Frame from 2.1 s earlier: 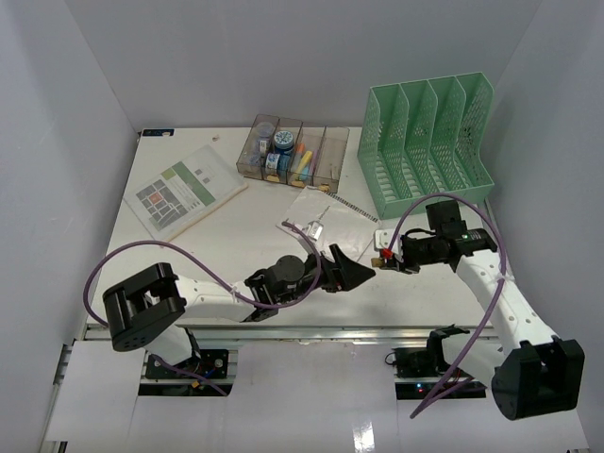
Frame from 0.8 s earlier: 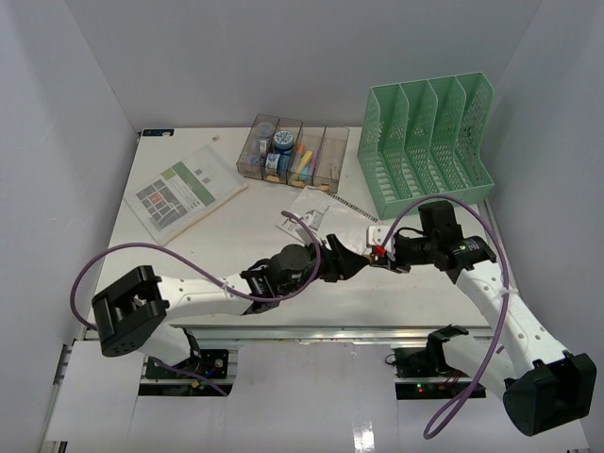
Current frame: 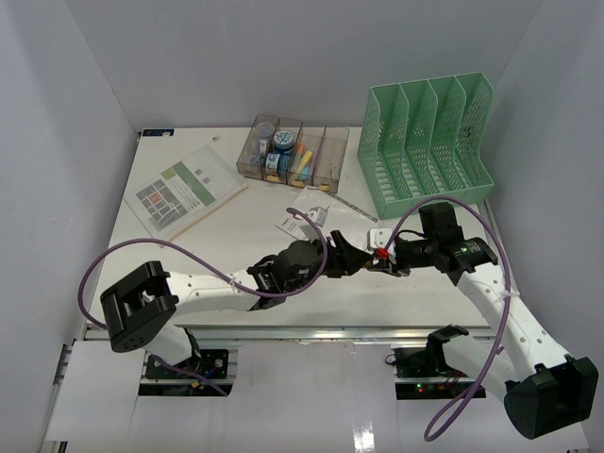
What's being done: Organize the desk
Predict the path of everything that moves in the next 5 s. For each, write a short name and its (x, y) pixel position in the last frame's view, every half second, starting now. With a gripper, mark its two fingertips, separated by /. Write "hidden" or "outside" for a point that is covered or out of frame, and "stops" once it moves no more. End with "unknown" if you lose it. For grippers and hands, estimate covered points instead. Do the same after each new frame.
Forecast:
robot's left gripper: (356, 255)/(370, 255) (366, 259)/(370, 259) (352, 257)/(355, 257) (304, 184)/(307, 183) (328, 165)/(331, 164) (321, 165)/(342, 159) (272, 179)/(297, 183) (247, 244)/(270, 254) (249, 246)/(271, 258) (250, 247)/(272, 259) (260, 276)/(277, 273)
robot's right gripper: (367, 268)/(366, 260) (367, 267)/(367, 259) (367, 274)/(371, 241) (373, 267)/(385, 238) (377, 261)/(391, 232) (380, 257)/(396, 229) (375, 260)/(390, 234) (335, 219)/(352, 198) (334, 217)/(354, 200) (334, 213)/(353, 199) (335, 217)/(346, 208)

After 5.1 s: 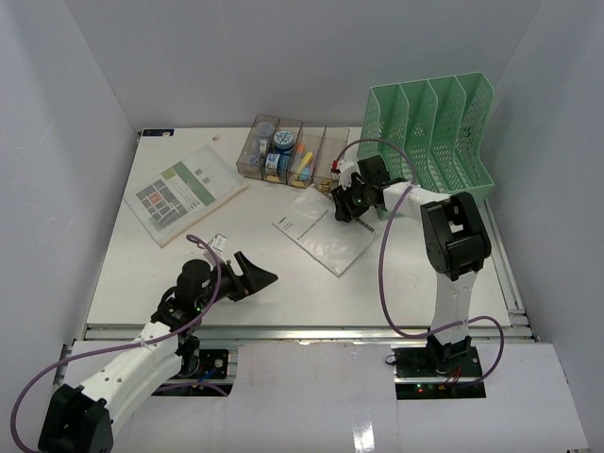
white spiral-bound booklet: (326, 229) (319, 247) (316, 256) (315, 259) (316, 258) (318, 256) (322, 258) (326, 267) (325, 273) (318, 264) (311, 252)
robot's left gripper: (260, 282)/(276, 276) (261, 279)/(275, 266) (260, 282)/(277, 269) (258, 274)/(276, 266) (258, 263)/(277, 261) (256, 265)/(275, 268) (274, 262)/(289, 270) (288, 238)/(300, 250) (298, 251)/(300, 254) (294, 253)/(295, 253) (282, 232)/(284, 230)
robot's right gripper: (336, 219)/(346, 211) (340, 240)/(343, 237) (337, 246)/(338, 245) (335, 244)/(336, 244) (333, 240)/(333, 240) (335, 235)/(335, 234) (337, 239)/(337, 238) (339, 246)/(339, 246) (338, 248)/(339, 247) (336, 249)/(344, 230) (321, 255)/(328, 223)

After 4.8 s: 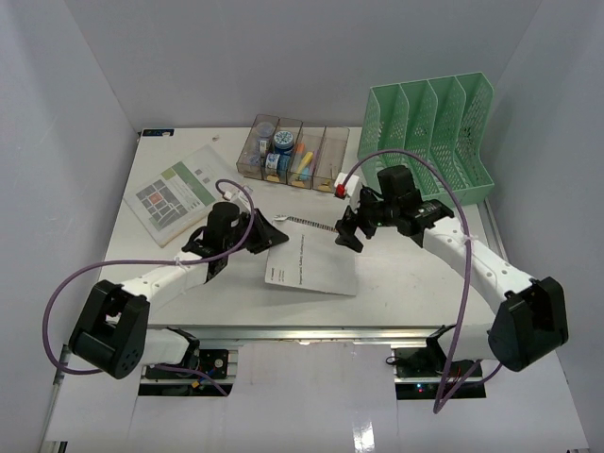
white spiral-bound booklet: (312, 256) (310, 246) (303, 237) (298, 231) (305, 225) (355, 204) (406, 145) (404, 129) (399, 138) (395, 156) (403, 155)
robot's left gripper: (285, 238)/(287, 237) (279, 231)/(281, 228) (280, 224)/(282, 222) (276, 221)/(278, 219) (270, 210)/(286, 191) (239, 181)/(264, 175) (223, 229)/(252, 236) (220, 235)/(249, 243) (222, 235)/(250, 244) (225, 238)/(253, 246) (226, 223)/(256, 228)
robot's right gripper: (335, 242)/(346, 213) (301, 272)/(308, 238) (294, 268)/(303, 237) (301, 249)/(303, 244) (327, 239)/(327, 238) (379, 206)/(379, 205) (418, 153)/(419, 152) (413, 140)/(414, 140) (401, 142)/(402, 142) (384, 155)/(410, 146) (369, 208)/(383, 177)

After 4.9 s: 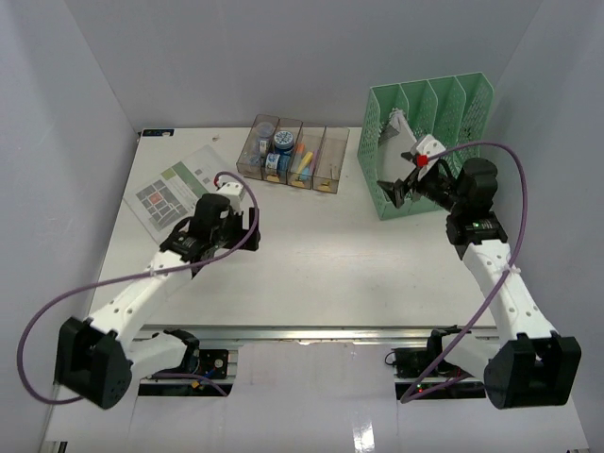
translucent zip document pouch: (185, 194) (185, 194) (184, 194) (182, 195) (186, 202) (205, 226) (230, 254) (238, 264) (242, 272) (242, 277) (303, 202)
robot's left gripper: (228, 231)/(258, 236) (222, 205)/(241, 213) (231, 181)/(245, 189) (235, 187)/(236, 187) (231, 196)/(231, 196) (241, 211)/(241, 211) (265, 243)/(265, 243) (270, 253)/(270, 253) (266, 257)/(266, 257) (264, 254)/(264, 254) (224, 209)/(250, 231)
robot's right gripper: (378, 180)/(401, 155) (363, 252)/(369, 222) (363, 254)/(368, 223) (363, 254)/(368, 223) (363, 254)/(369, 223) (361, 259)/(365, 228) (335, 255)/(326, 220) (301, 259)/(288, 228) (285, 261)/(271, 235) (281, 255)/(280, 255) (345, 177)/(345, 176)

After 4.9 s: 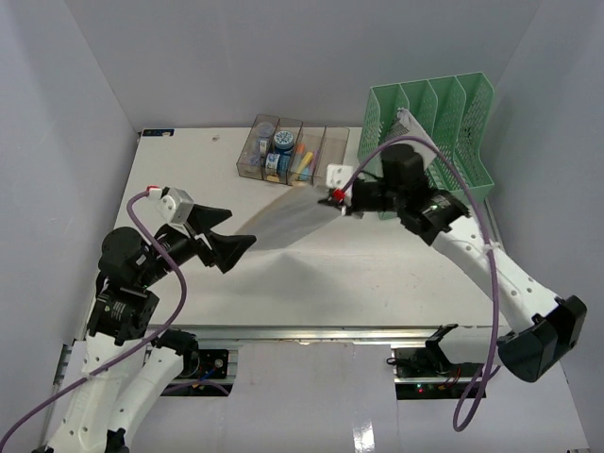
translucent zip document pouch: (288, 219) (400, 94) (427, 71) (454, 59) (457, 95) (447, 134) (447, 147) (443, 155) (438, 156) (435, 153) (434, 153)
robot's left gripper: (232, 211)/(255, 234) (222, 234)/(248, 251) (219, 237)/(246, 255) (217, 239)/(244, 257) (216, 240)/(244, 259) (217, 240)/(244, 259) (217, 240)/(244, 260) (218, 240)/(245, 259) (218, 240)/(245, 259) (221, 240)/(247, 260) (226, 241)/(251, 261)
robot's right gripper: (318, 200)/(318, 199) (422, 103)/(423, 103) (460, 74)/(461, 74) (495, 67)/(496, 67) (482, 100)/(483, 100) (469, 134)/(470, 134) (465, 149)/(466, 149) (458, 155)/(461, 155) (448, 155)/(453, 155) (446, 153)/(446, 153) (435, 136)/(453, 138)

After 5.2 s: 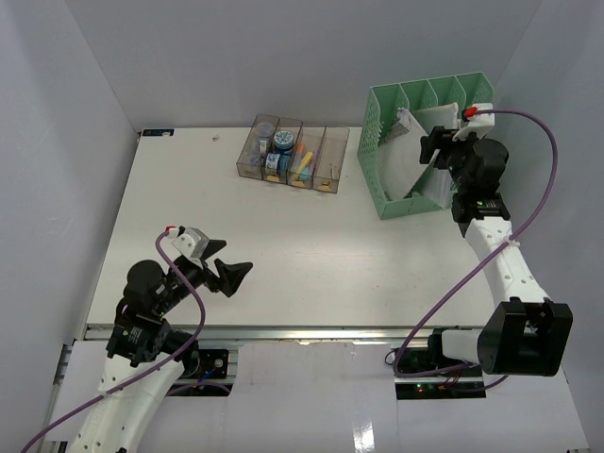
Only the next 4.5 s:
translucent zip document pouch: (434, 155) (435, 155) (435, 155) (434, 155) (435, 155) (436, 152) (434, 145) (431, 137) (428, 130) (426, 127)
robot's right gripper: (423, 137)/(451, 136) (423, 145)/(458, 138) (424, 170)/(461, 161) (431, 199)/(465, 194) (431, 209)/(456, 206) (439, 202)/(446, 201) (443, 190)/(446, 189) (451, 170)/(453, 170) (451, 162)/(454, 161) (442, 161)/(478, 157)

